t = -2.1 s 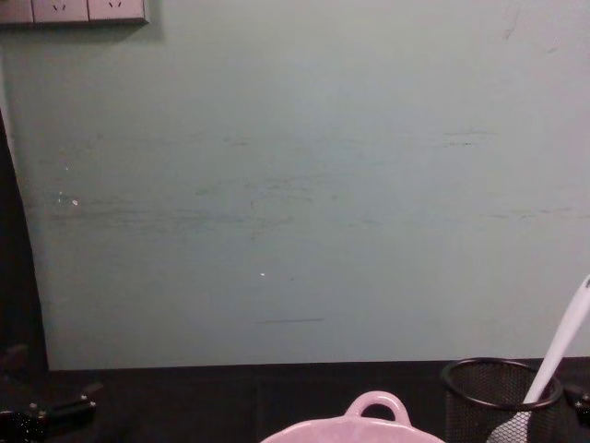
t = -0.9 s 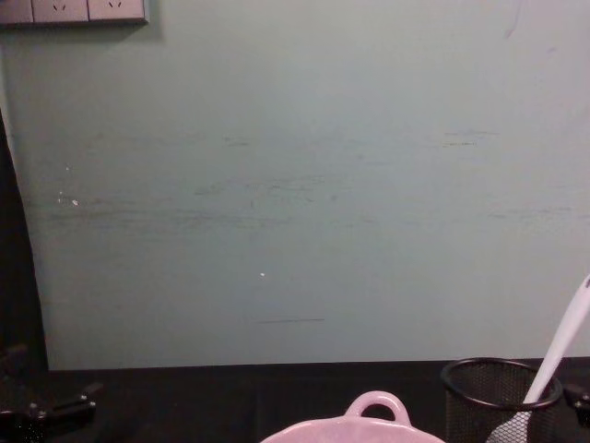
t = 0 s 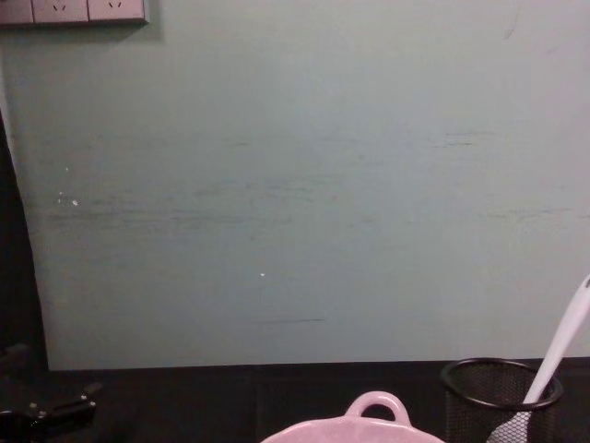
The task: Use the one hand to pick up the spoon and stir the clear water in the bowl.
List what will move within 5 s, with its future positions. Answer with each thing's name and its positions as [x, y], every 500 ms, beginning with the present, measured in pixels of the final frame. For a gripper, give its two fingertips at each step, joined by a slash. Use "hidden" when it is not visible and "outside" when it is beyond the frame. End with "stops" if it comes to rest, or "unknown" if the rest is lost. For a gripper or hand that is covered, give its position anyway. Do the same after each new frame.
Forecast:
white spatula spoon: [540, 382] [540, 382] [540, 382] [540, 382] [540, 382] [540, 382] [540, 382] [537, 384] [539, 375] [529, 313] [517, 239]
robot's right gripper: outside outside [572, 291]/outside [548, 289]/outside [539, 297]/[584, 333] [536, 297]/[581, 332] [542, 302]/[573, 326] [556, 312]/[566, 319] [559, 312]/[565, 317] [558, 238]/[566, 240] [530, 154]/[538, 155]

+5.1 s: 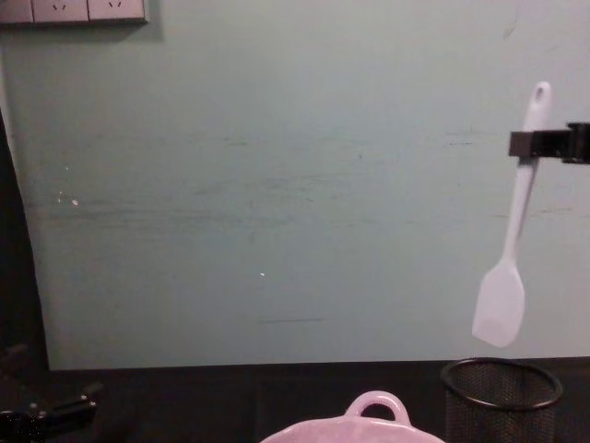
white spatula spoon: [514, 224] [410, 243] [335, 303] [313, 352] [313, 366] [313, 366] [309, 371] [299, 393] [332, 381] [365, 370] [370, 364]
robot's right gripper: [519, 144]/[527, 144] [407, 160]/[414, 159] [320, 221]/[328, 218] [302, 278]/[309, 274] [303, 287]/[310, 283] [303, 287]/[310, 283] [294, 289]/[302, 284] [282, 307]/[290, 301] [262, 308]/[271, 302] [339, 288]/[347, 282] [311, 309]/[320, 304]

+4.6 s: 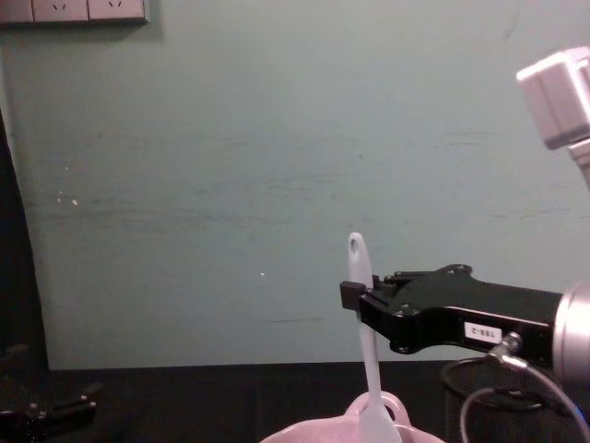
white spatula spoon: [372, 367] [370, 364] [368, 360] [350, 371] [310, 382] [298, 374] [330, 380] [354, 385] [368, 386] [382, 388] [360, 384]
robot's right gripper: [349, 292]/[357, 286] [289, 314]/[298, 309] [292, 281]/[301, 277] [364, 285]/[373, 281] [273, 306]/[283, 301] [298, 282]/[307, 279] [370, 285]/[378, 281] [290, 308]/[299, 304] [302, 297]/[311, 293] [366, 303]/[374, 299] [293, 320]/[302, 315]

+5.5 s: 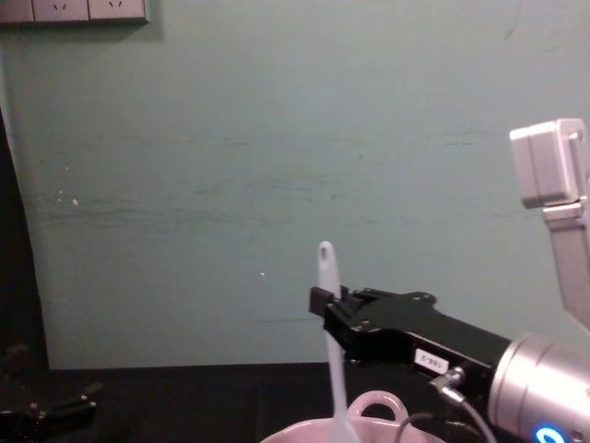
white spatula spoon: [337, 381] [383, 389] [301, 385] [340, 372] [356, 401] [291, 395] [354, 388] [356, 392] [311, 392] [345, 377] [380, 386]
robot's right gripper: [316, 297]/[325, 293] [362, 302]/[372, 298] [273, 298]/[283, 295] [314, 289]/[322, 286] [356, 307]/[365, 303] [275, 304]/[285, 300] [338, 288]/[347, 284] [350, 310]/[359, 306] [268, 299]/[278, 295] [336, 286]/[345, 282] [342, 302]/[351, 297]

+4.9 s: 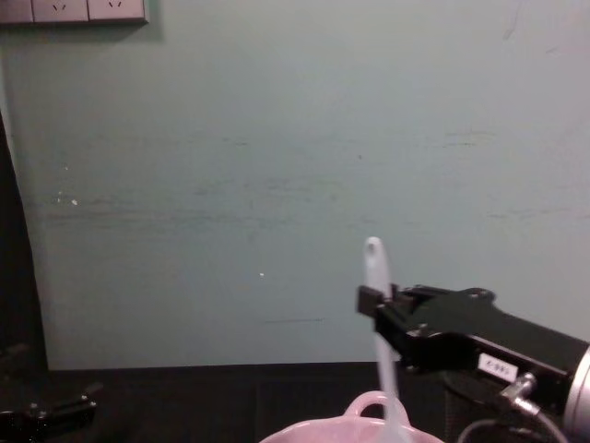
white spatula spoon: [388, 387] [347, 384] [328, 382] [372, 385] [326, 393] [341, 380] [356, 368] [385, 339] [434, 284] [483, 229] [503, 247]
robot's right gripper: [367, 296]/[376, 291] [254, 314]/[263, 309] [300, 294]/[309, 290] [364, 301]/[373, 297] [285, 302]/[295, 297] [270, 290]/[279, 287] [337, 289]/[346, 286] [344, 251]/[354, 248] [393, 149]/[403, 147] [471, 120]/[481, 120] [520, 155]/[530, 157]

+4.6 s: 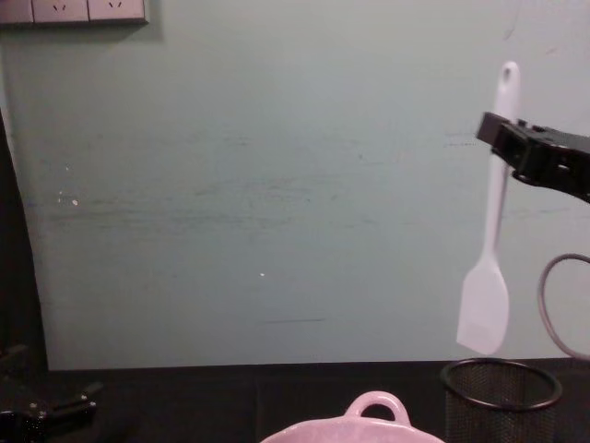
white spatula spoon: [493, 218] [506, 254] [519, 290] [523, 324] [521, 354] [517, 367] [513, 373] [510, 375] [514, 378] [519, 380] [524, 382]
robot's right gripper: [483, 124]/[494, 124] [523, 164]/[532, 167] [533, 193]/[542, 196] [536, 237]/[544, 241] [535, 265]/[543, 269] [530, 283]/[538, 286] [523, 292]/[531, 295] [519, 295]/[528, 298] [513, 291]/[531, 299] [497, 284]/[544, 302] [492, 282]/[552, 305]

